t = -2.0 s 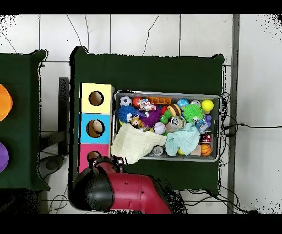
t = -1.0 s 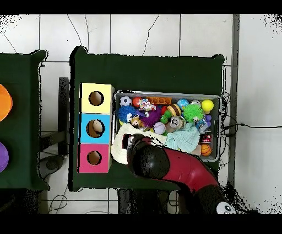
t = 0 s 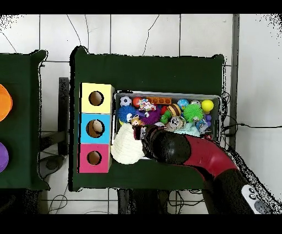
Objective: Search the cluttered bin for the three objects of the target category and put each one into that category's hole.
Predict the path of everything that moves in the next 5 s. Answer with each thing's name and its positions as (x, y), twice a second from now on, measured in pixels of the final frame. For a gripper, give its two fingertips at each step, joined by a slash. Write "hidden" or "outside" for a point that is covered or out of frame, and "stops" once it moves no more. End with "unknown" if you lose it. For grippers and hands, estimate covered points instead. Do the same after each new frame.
robot gripper: (146, 127)/(150, 145) (156, 119)/(158, 138) (156, 103)/(158, 122) (157, 98)/(159, 116) (167, 99)/(169, 118) (181, 99)/(183, 118) (186, 98)/(188, 117) (191, 101)/(193, 118) (194, 104)/(197, 121) (198, 99)/(200, 117) (201, 95)/(203, 111)

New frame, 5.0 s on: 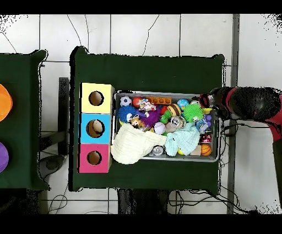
robot gripper: (201, 95)/(203, 111) (200, 92)/(203, 108) (201, 88)/(200, 104) (205, 92)/(201, 108) (201, 98)/(196, 114) (194, 104)/(190, 119) (189, 107)/(184, 122) (185, 108)/(181, 123) (184, 109)/(180, 124) (188, 109)/(183, 124) (190, 109)/(186, 124)

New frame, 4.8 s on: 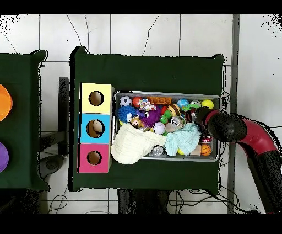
robot gripper: (190, 109)/(186, 124) (191, 110)/(187, 124) (191, 110)/(187, 123) (192, 109)/(189, 122) (199, 112)/(196, 125) (209, 114)/(207, 128) (214, 116)/(212, 130) (211, 118)/(210, 132) (208, 120)/(207, 133) (204, 121)/(203, 134) (200, 121)/(199, 134)

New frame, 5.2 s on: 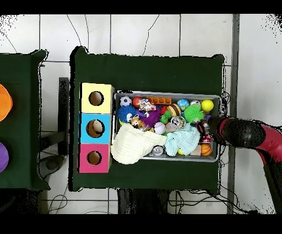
robot gripper: (198, 121)/(197, 134) (197, 122)/(196, 134) (193, 123)/(193, 134) (194, 122)/(196, 133) (198, 118)/(205, 131) (203, 116)/(211, 130) (205, 116)/(213, 130) (202, 116)/(210, 129) (195, 115)/(203, 129) (191, 118)/(197, 130) (190, 118)/(195, 130)

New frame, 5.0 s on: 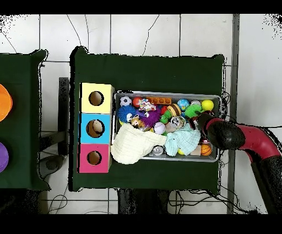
robot gripper: (190, 118)/(195, 130) (190, 118)/(196, 130) (194, 117)/(201, 130) (204, 120)/(211, 134) (209, 123)/(217, 137) (209, 124)/(216, 138) (208, 128)/(215, 142) (208, 134)/(216, 147) (205, 135)/(213, 149) (197, 136)/(205, 150) (191, 137)/(200, 150)

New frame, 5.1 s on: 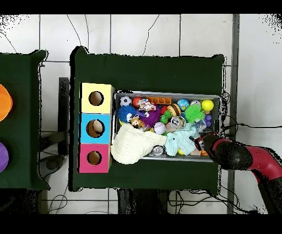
robot gripper: (190, 137)/(199, 150) (190, 137)/(199, 150) (191, 138)/(200, 150) (198, 140)/(207, 153) (206, 143)/(215, 157) (206, 141)/(215, 157) (204, 137)/(214, 155) (200, 138)/(208, 155) (193, 140)/(200, 156) (189, 141)/(195, 156) (189, 141)/(195, 156)

